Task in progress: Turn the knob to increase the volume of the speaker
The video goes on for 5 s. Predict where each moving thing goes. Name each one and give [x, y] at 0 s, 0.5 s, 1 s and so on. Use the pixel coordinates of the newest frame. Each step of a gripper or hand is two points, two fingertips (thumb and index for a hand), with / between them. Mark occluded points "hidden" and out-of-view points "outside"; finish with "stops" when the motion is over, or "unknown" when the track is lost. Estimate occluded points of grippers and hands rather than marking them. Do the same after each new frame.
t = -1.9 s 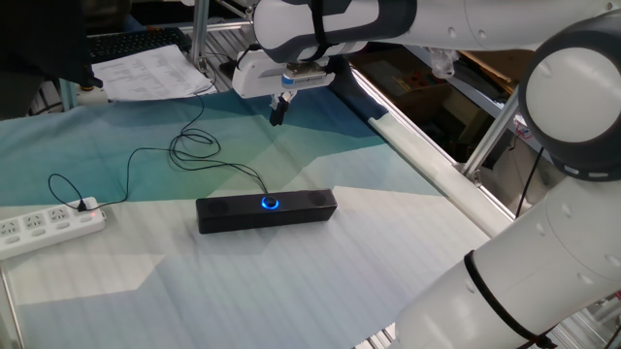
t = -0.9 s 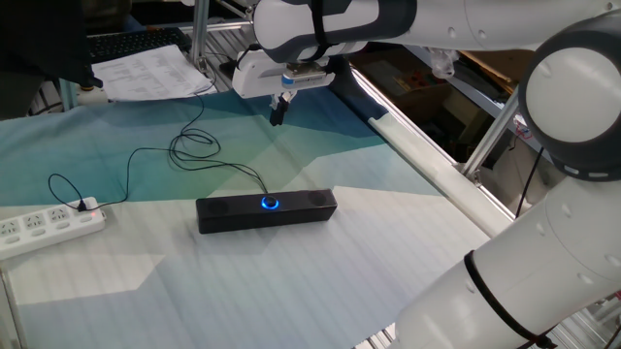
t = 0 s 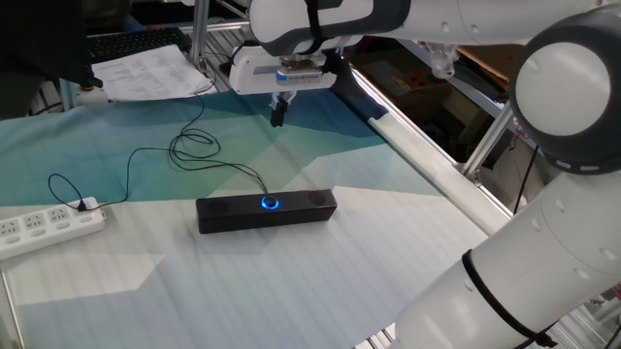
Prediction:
robot gripper: [274, 126]/[278, 126] [272, 126]/[278, 126] [272, 126]/[278, 126] [272, 126]/[278, 126] [272, 126]/[278, 126] [272, 126]/[278, 127] [272, 126]/[278, 127] [268, 133]/[274, 133] [263, 146]/[269, 146] [260, 159]/[265, 160] [258, 173]/[264, 174]

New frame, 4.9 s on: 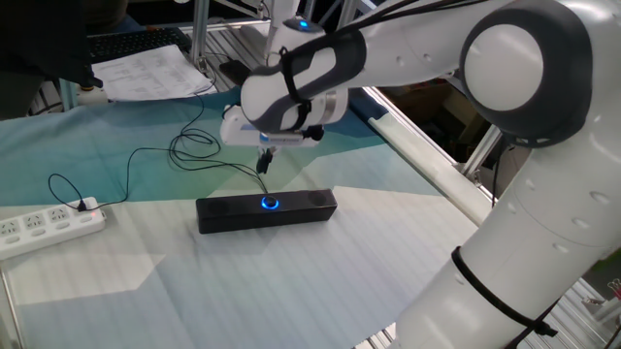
robot gripper: [258, 173]/[264, 174] [258, 174]/[264, 175] [258, 175]/[264, 176] [259, 175]/[265, 176] [264, 182]/[270, 182] [271, 189]/[275, 190] [272, 193]/[277, 194] [270, 196]/[275, 197] [269, 200]/[274, 201] stops

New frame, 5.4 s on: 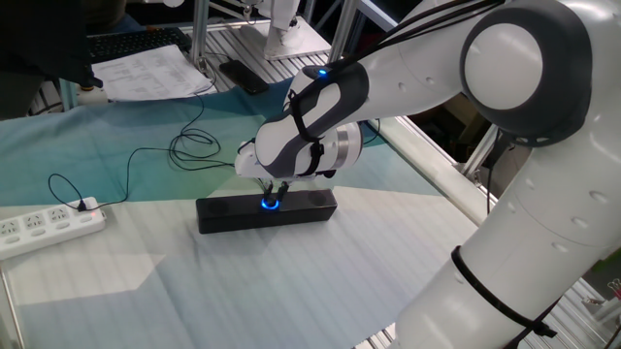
black speaker with blue-lit knob: [267, 210] [267, 210] [267, 210] [267, 210] [263, 204] [253, 189] [248, 181] stops
robot gripper: [265, 201]/[278, 201] [256, 201]/[287, 201] [252, 202]/[291, 201] [252, 203]/[291, 201] [252, 203]/[291, 201] [251, 203]/[291, 200] [247, 201]/[287, 197] [243, 194]/[283, 191] [239, 187]/[280, 185] [236, 182]/[277, 178] [235, 177]/[274, 172]
human hand: outside outside outside [196, 199]/[226, 223] [193, 196]/[225, 218] [187, 188]/[222, 205] [182, 183]/[218, 200] [88, 196]/[109, 215] outside outside outside

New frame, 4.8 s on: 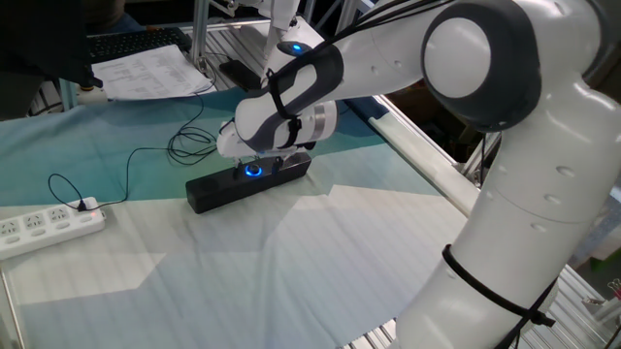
robot gripper: [235, 178]/[275, 174] [235, 174]/[273, 171] [234, 173]/[272, 168] [233, 171]/[271, 166] [234, 172]/[270, 167] [235, 173]/[269, 167] [236, 174]/[267, 168] [237, 175]/[266, 169] [244, 174]/[262, 170] stops

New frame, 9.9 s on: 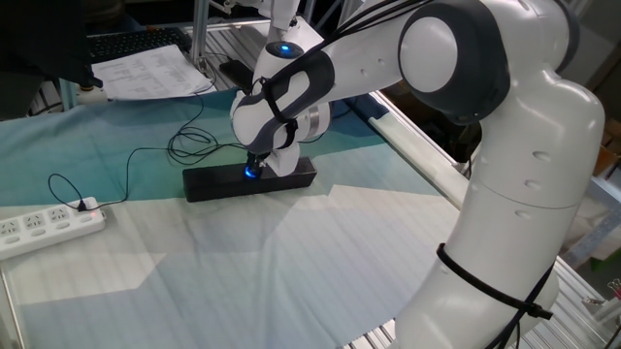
robot gripper: [249, 167]/[256, 174] [249, 167]/[256, 174] [251, 166]/[255, 174] [251, 166]/[255, 174] [251, 166]/[255, 174] [251, 166]/[255, 173] [251, 165]/[255, 173] [251, 164]/[254, 172] [250, 162]/[255, 173] [249, 154]/[257, 177] [249, 154]/[257, 178]

